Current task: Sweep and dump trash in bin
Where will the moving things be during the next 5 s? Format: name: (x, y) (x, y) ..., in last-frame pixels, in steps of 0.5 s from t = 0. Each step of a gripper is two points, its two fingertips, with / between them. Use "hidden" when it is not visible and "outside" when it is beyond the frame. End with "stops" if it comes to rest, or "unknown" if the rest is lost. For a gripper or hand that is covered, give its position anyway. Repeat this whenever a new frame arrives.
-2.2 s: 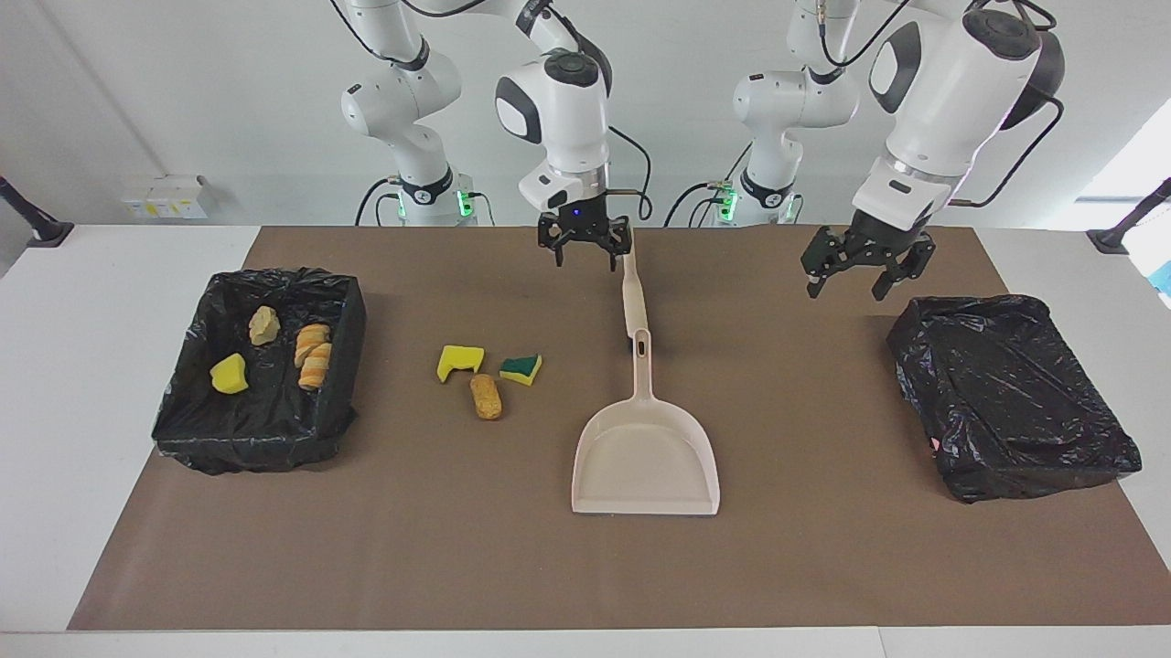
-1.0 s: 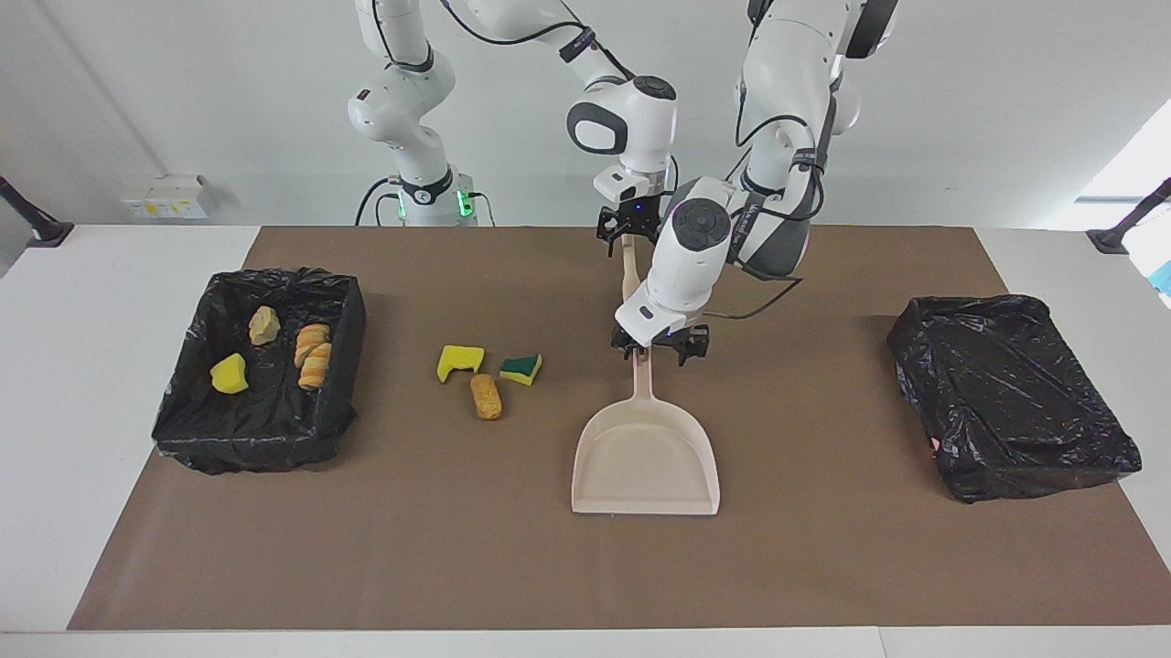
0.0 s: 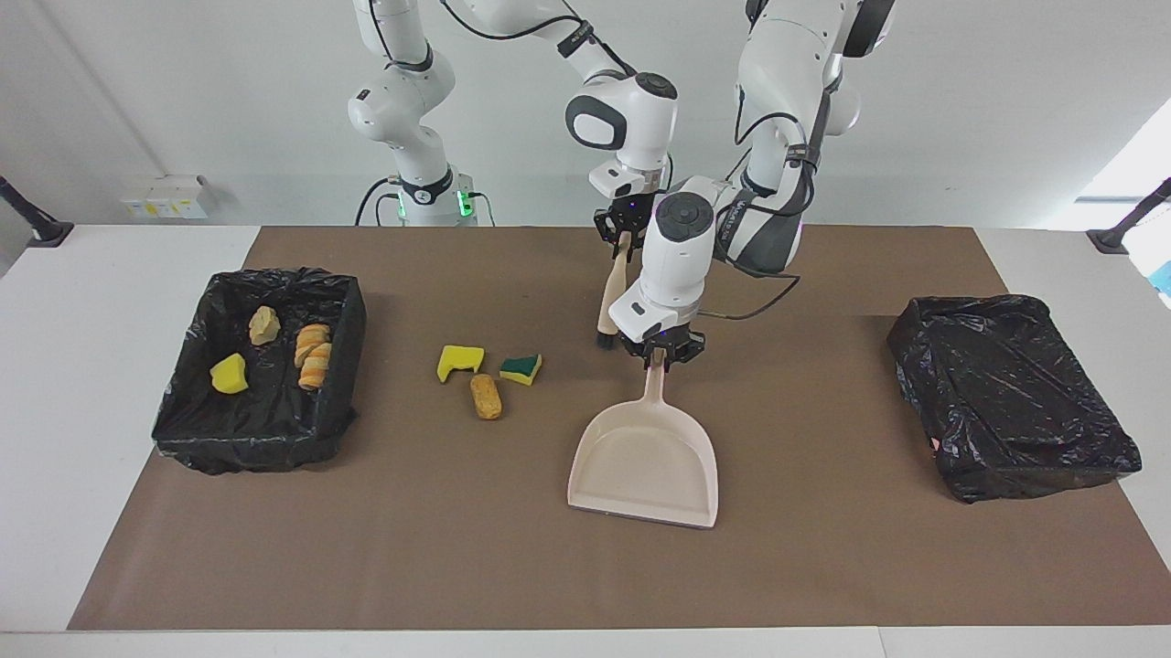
beige dustpan: (644, 455) (683, 451) (746, 420) (747, 376) (694, 362) (663, 359) stops
beige hand brush: (613, 296) (569, 298) (500, 325) (439, 351) (417, 351) (428, 348) (459, 358) (498, 369) (557, 350) (604, 327) (597, 331)
notched yellow sponge piece: (459, 360) (459, 360) (459, 360) (459, 360) (459, 360) (465, 360) (489, 366) (527, 373) (593, 356) (657, 331) (659, 335)
green and yellow sponge piece: (521, 369) (521, 369) (521, 369) (521, 369) (521, 369) (521, 369) (536, 370) (565, 371) (627, 365) (683, 357) (687, 359)
small brown bread roll: (485, 397) (485, 397) (485, 397) (485, 397) (485, 397) (485, 397) (496, 401) (522, 406) (576, 401) (613, 402) (614, 402)
robot's left gripper: (648, 367)/(665, 369) (694, 365)/(712, 369) (811, 318)/(828, 328) (828, 317)/(840, 330) (764, 311)/(771, 324) (735, 314)/(743, 326) stops
robot's right gripper: (618, 259)/(629, 261) (579, 248)/(591, 252) (509, 275)/(523, 278) (454, 296)/(467, 301) (421, 306)/(434, 309) (435, 298)/(447, 299) (454, 314)/(467, 314) (491, 322)/(504, 321) (544, 305)/(557, 303) (594, 280)/(606, 276) (567, 285)/(580, 282)

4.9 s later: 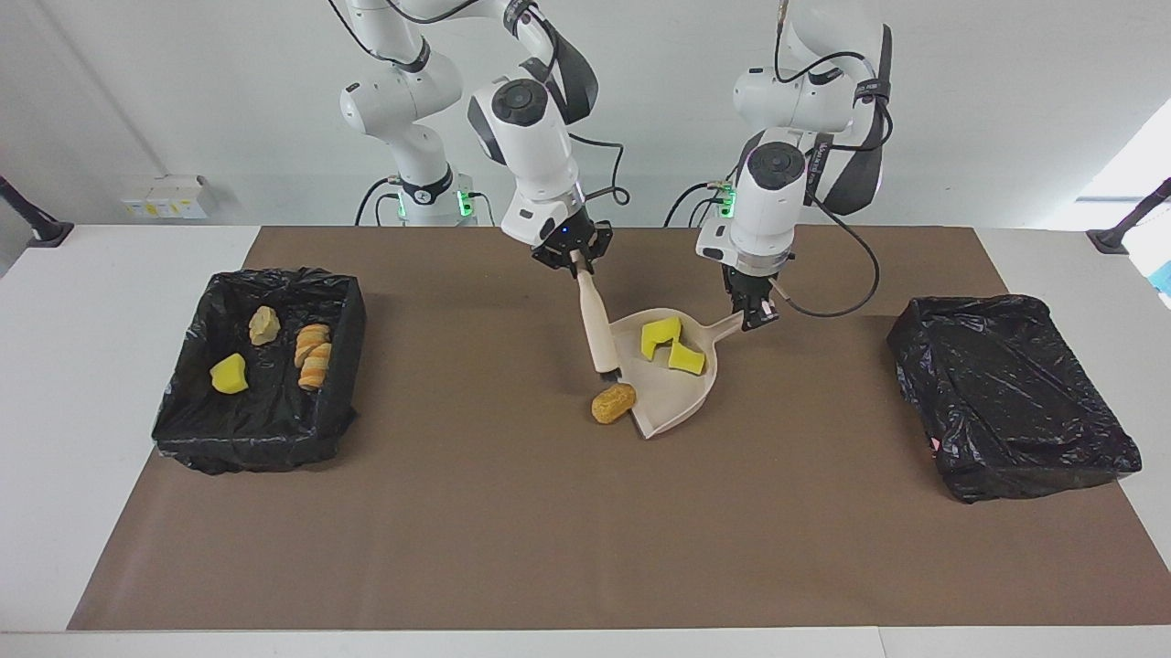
beige dustpan: (662, 364) (665, 372) (666, 373) (666, 373) (666, 373) (666, 373) (666, 375) (681, 391) (776, 390) (909, 377) (1037, 354)
beige hand brush: (597, 324) (598, 382) (641, 365) (622, 340) (558, 378) (598, 373) (617, 353) (571, 317) (591, 279) (623, 268) (637, 275)
notched yellow sponge piece: (659, 334) (660, 338) (662, 338) (661, 338) (661, 340) (661, 340) (661, 340) (672, 351) (762, 350) (888, 335) (1007, 316)
green and yellow sponge piece: (686, 358) (689, 361) (690, 363) (690, 364) (690, 364) (690, 364) (691, 367) (705, 379) (800, 379) (929, 366) (1055, 344)
small brown bread roll: (613, 402) (618, 402) (621, 395) (602, 398) (603, 398) (619, 388) (649, 371) (663, 386) (754, 383) (885, 369) (1008, 352)
robot's left gripper: (739, 317)/(747, 329) (739, 319)/(749, 331) (740, 320)/(749, 331) (739, 320)/(749, 332) (739, 320)/(749, 332) (739, 320)/(749, 332) (739, 321)/(748, 332) (749, 332)/(760, 343) (845, 327)/(859, 339) (977, 308)/(994, 321) (1112, 282)/(1132, 293)
robot's right gripper: (576, 276)/(589, 273) (566, 341)/(579, 337) (611, 319)/(624, 313) (589, 288)/(602, 282) (526, 332)/(540, 327) (568, 327)/(580, 322) (589, 307)/(602, 301) (550, 262)/(564, 258) (579, 226)/(592, 224) (616, 223)/(628, 222) (627, 240)/(643, 240)

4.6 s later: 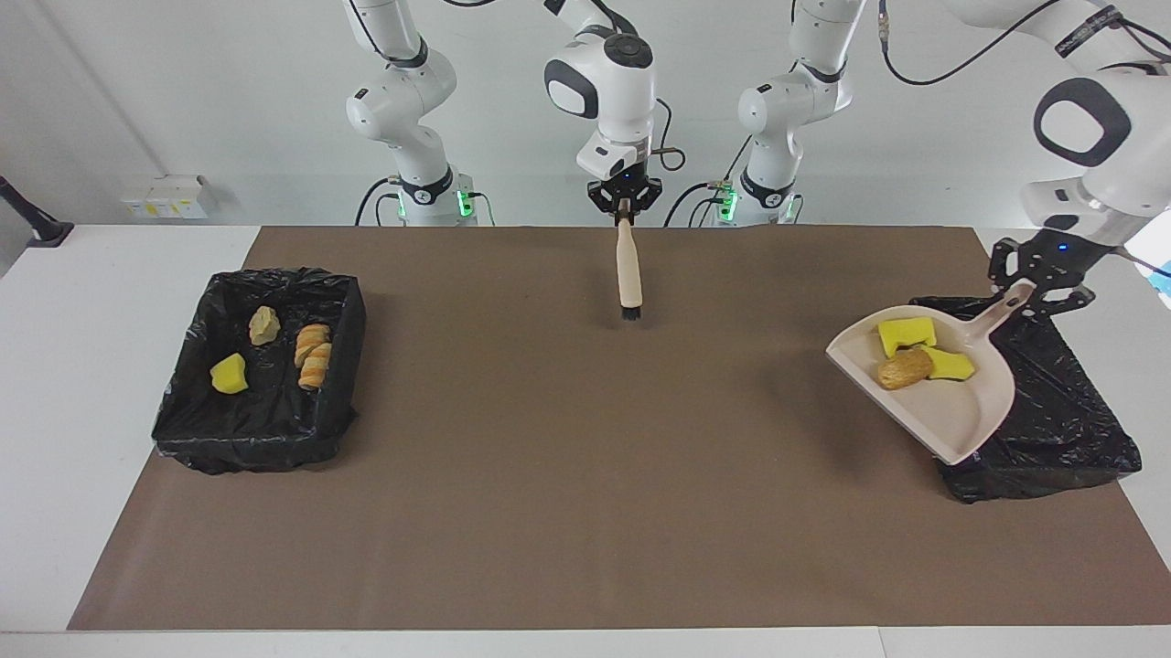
beige dustpan: (928, 375) (1054, 351) (1076, 333) (1088, 328) (1109, 326) (1106, 335) (1064, 340) (955, 356) (815, 389) (714, 417) (650, 430)
notched yellow sponge piece: (906, 333) (1023, 313) (1042, 298) (1038, 303) (1038, 339) (1032, 372) (1028, 375) hidden (1032, 369) stops
green and yellow sponge piece: (948, 364) (1072, 340) (1087, 326) (1070, 337) (1031, 350) (1003, 362) (997, 369) hidden (997, 369) stops
small brown bread roll: (904, 367) (1025, 349) (1032, 334) (998, 334) (964, 327) (964, 327) (964, 327) hidden (964, 327) stops
robot's left gripper: (1000, 305)/(1018, 317) (1124, 275)/(1145, 287) outside outside outside outside outside (990, 247)/(1015, 254) (810, 284)/(831, 287) (697, 322)/(715, 324) (644, 344)/(661, 346)
robot's right gripper: (618, 224)/(631, 224) (626, 240)/(645, 240) (604, 235)/(650, 235) (542, 232)/(595, 228) (432, 254)/(490, 243) (303, 264)/(365, 259) (265, 245)/(326, 245) stops

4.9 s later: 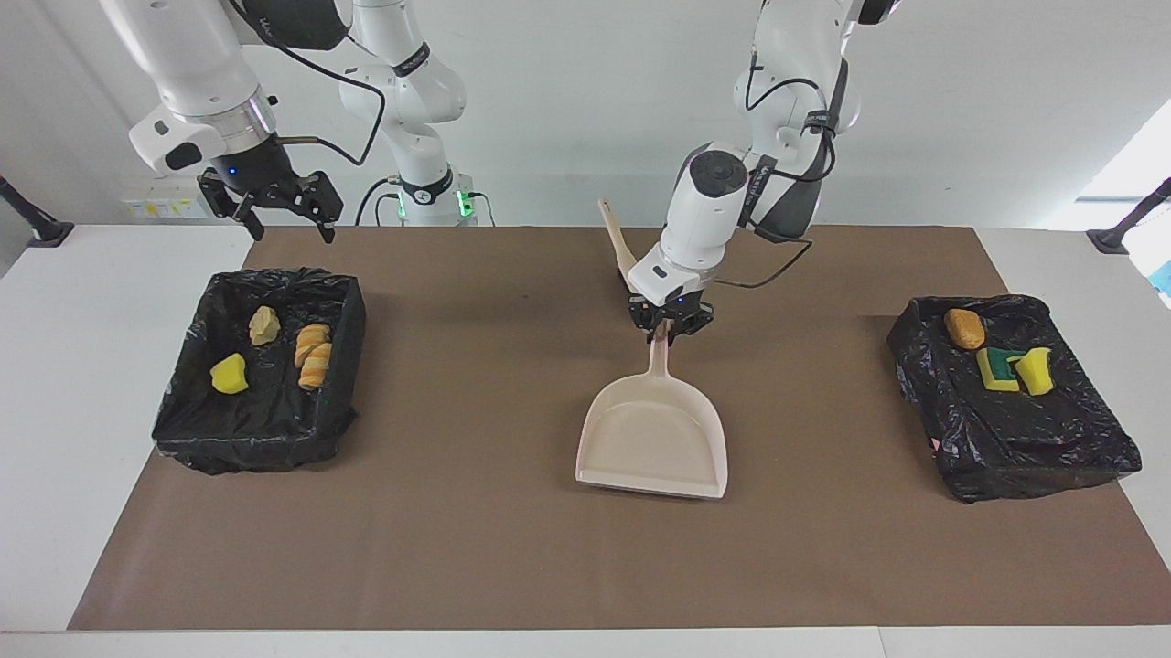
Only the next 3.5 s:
robot's left gripper: (651, 341)/(668, 344) (634, 347)/(651, 349) (628, 352)/(645, 353) (641, 356)/(690, 357) (755, 325)/(811, 329) (846, 287)/(905, 293) (892, 233)/(957, 240) (896, 227)/(962, 234)
robot's right gripper: (262, 236)/(328, 239) (262, 236)/(328, 239) (287, 236)/(351, 239) (284, 238)/(349, 240) (285, 227)/(349, 230) stops

